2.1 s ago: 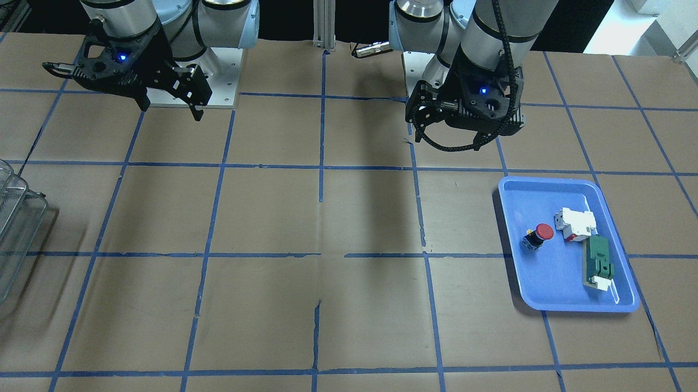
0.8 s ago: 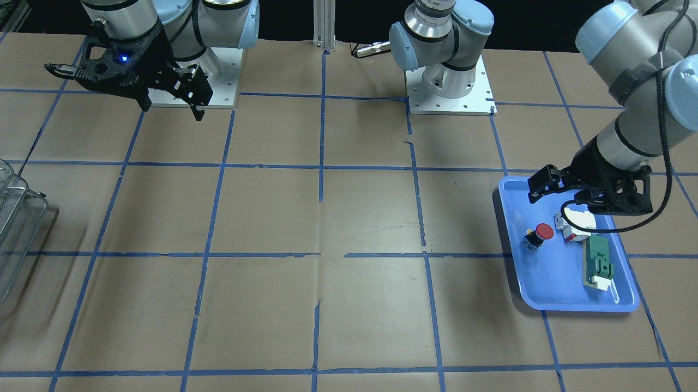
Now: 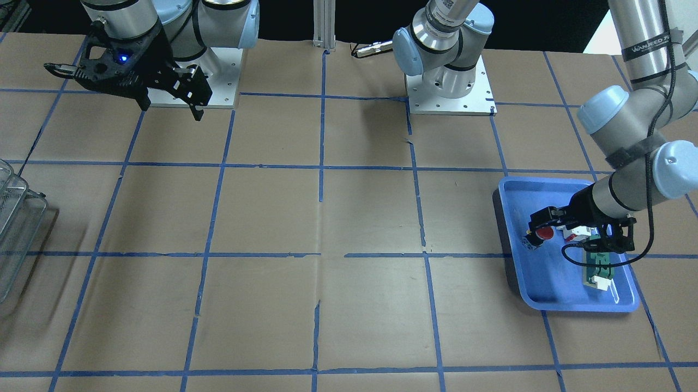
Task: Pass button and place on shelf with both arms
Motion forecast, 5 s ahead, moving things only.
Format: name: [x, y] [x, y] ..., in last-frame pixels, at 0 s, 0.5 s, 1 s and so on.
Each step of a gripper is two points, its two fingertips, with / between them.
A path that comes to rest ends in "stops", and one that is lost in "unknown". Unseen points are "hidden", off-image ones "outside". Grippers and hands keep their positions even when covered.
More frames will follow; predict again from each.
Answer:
red push button: [538, 236] [538, 236] [540, 237] [529, 235] [456, 212] [384, 189] [311, 157] [288, 140] [266, 123] [254, 116] [249, 114]
robot's left gripper: [568, 223]/[534, 225] [561, 228]/[529, 231] [553, 230]/[530, 231] [558, 235]/[542, 233] [523, 229]/[509, 223] [425, 200]/[416, 193] [319, 147]/[310, 140] [277, 117]/[268, 107] [273, 116]/[264, 106] [268, 118]/[259, 107] [260, 114]/[250, 102]
robot's right gripper: [198, 117]/[150, 108] [198, 118]/[150, 108] [197, 118]/[149, 108] [197, 119]/[149, 109] [196, 119]/[148, 110] [191, 122]/[143, 113] [180, 127]/[144, 121] [183, 121]/[160, 116] [182, 121]/[164, 118] [180, 102]/[151, 117] [188, 77]/[148, 115]

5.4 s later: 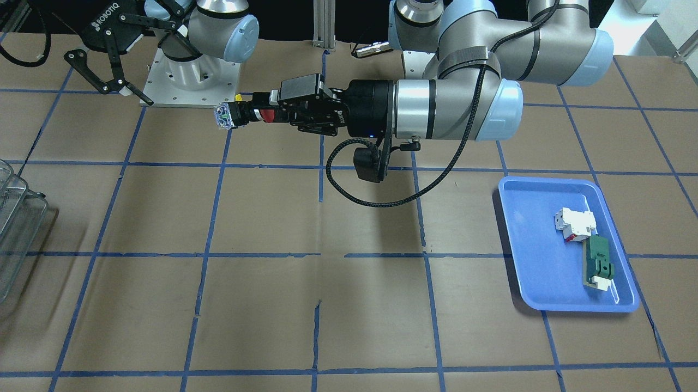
red push button: [244, 113] [244, 114] [243, 113] [240, 110] [238, 108] [237, 105] [237, 101] [231, 104] [224, 107] [217, 111] [149, 126]
robot's left gripper: [259, 114]/[249, 102] [259, 115]/[249, 103] [258, 114]/[248, 102] [255, 112]/[245, 100] [252, 109]/[241, 97] [252, 107]/[241, 94] [251, 102]/[240, 89] [252, 104]/[240, 91] [268, 114]/[243, 86] [314, 160]/[282, 143] [380, 188]/[341, 187]
robot's right gripper: [197, 58]/[156, 103] [208, 61]/[173, 105] [211, 72]/[179, 114] [230, 87]/[203, 129] [237, 87]/[211, 129] [241, 87]/[216, 130] [242, 94]/[224, 127] [241, 100]/[229, 121] [238, 104]/[229, 119] [223, 112]/[212, 127] [156, 129]/[140, 143]

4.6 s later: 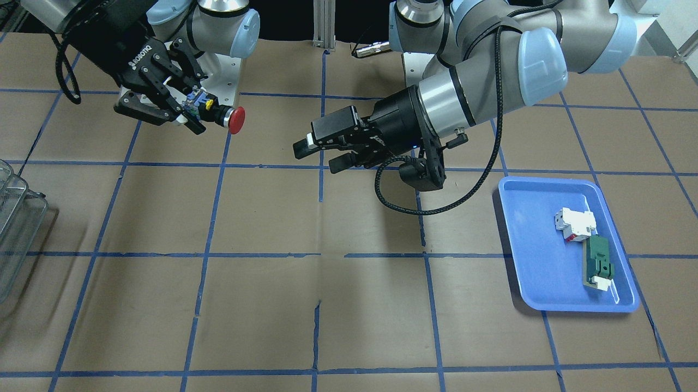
red push button: [216, 112] [131, 129] [50, 146] hidden hidden hidden hidden hidden hidden hidden hidden
robot's left gripper: [327, 168]/[294, 154] [396, 187]/[355, 190] [463, 145]/[413, 149] [484, 125]/[431, 127] [486, 125]/[431, 124] [494, 127]/[438, 126] [494, 128]/[439, 127] [495, 130]/[440, 129] stops
robot's right gripper: [213, 116]/[202, 131] [139, 132]/[122, 146] [63, 142]/[41, 154] outside outside outside outside outside outside [31, 134]/outside [148, 129]/[94, 128]

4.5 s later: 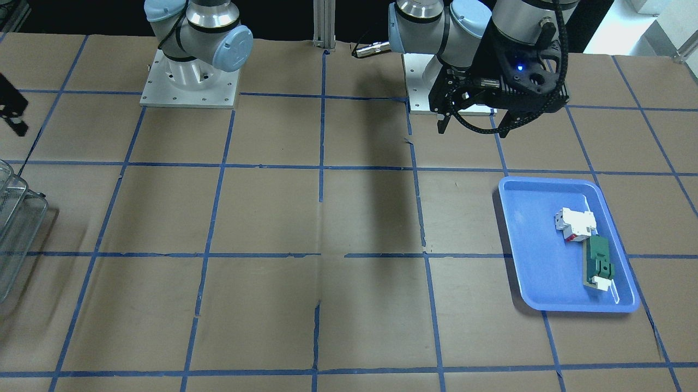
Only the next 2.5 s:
robot's right gripper: [22, 134]/outside [142, 130]/[87, 129] [200, 113]/[149, 113] [202, 105]/[151, 104] [191, 106]/[138, 104] [202, 106]/[151, 105]

